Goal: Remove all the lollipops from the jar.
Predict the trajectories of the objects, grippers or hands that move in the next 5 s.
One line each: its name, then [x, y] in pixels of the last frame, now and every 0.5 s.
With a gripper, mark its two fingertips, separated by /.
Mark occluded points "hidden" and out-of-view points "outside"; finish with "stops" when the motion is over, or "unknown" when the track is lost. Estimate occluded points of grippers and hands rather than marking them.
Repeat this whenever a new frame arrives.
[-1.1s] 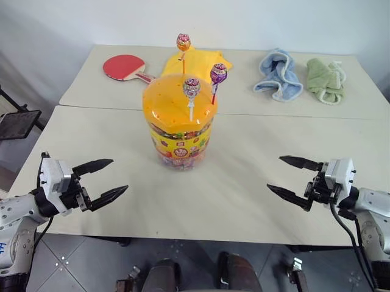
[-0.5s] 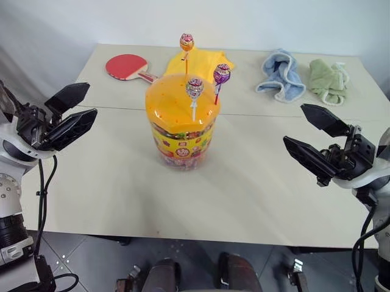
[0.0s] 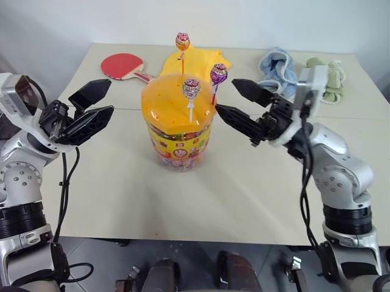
purple lollipop: [218, 79] [225, 72] [267, 71] [302, 186] [301, 186] [299, 185] [299, 185] [299, 185] [299, 185] [299, 185] hidden
white lollipop: [191, 95] [190, 96] [187, 98] [183, 97] [186, 97] [188, 98] [237, 117] [298, 142] [302, 165] [296, 168] hidden
orange lollipop: [183, 49] [183, 49] [182, 49] [179, 50] [181, 50] [183, 49] [181, 50] [178, 50] [177, 50] [177, 50] [182, 38]
left gripper: [112, 81]/[114, 107] [114, 82]/[117, 109] [120, 97]/[119, 128] [137, 144]/[132, 182] [122, 125]/[121, 157] [107, 106]/[110, 132] [124, 123]/[124, 155] [142, 144]/[140, 182] [135, 132]/[134, 172] [106, 93]/[112, 122] [98, 76]/[107, 100]
right gripper: [232, 81]/[215, 105] [222, 81]/[215, 91] [260, 81]/[258, 84] [304, 189]/[303, 191] [247, 146]/[244, 158] [191, 104]/[185, 125] [238, 123]/[234, 136] [298, 149]/[296, 152] [309, 152]/[303, 163] [249, 91]/[237, 104] [204, 41]/[194, 49]

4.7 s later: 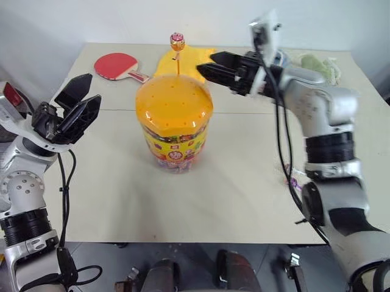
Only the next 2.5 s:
orange lollipop: [177, 50] [185, 31] [192, 11] [239, 51] [284, 132] [311, 181]
left gripper: [92, 75]/[101, 96] [103, 77]/[111, 102] [113, 79]/[122, 108] [129, 99]/[135, 134] [130, 120]/[137, 153] [123, 130]/[134, 161]
right gripper: [210, 56]/[196, 67] [201, 31]/[193, 37] [192, 5]/[189, 7] [243, 41]/[239, 47] [286, 111]/[279, 126] [304, 143]/[293, 170]

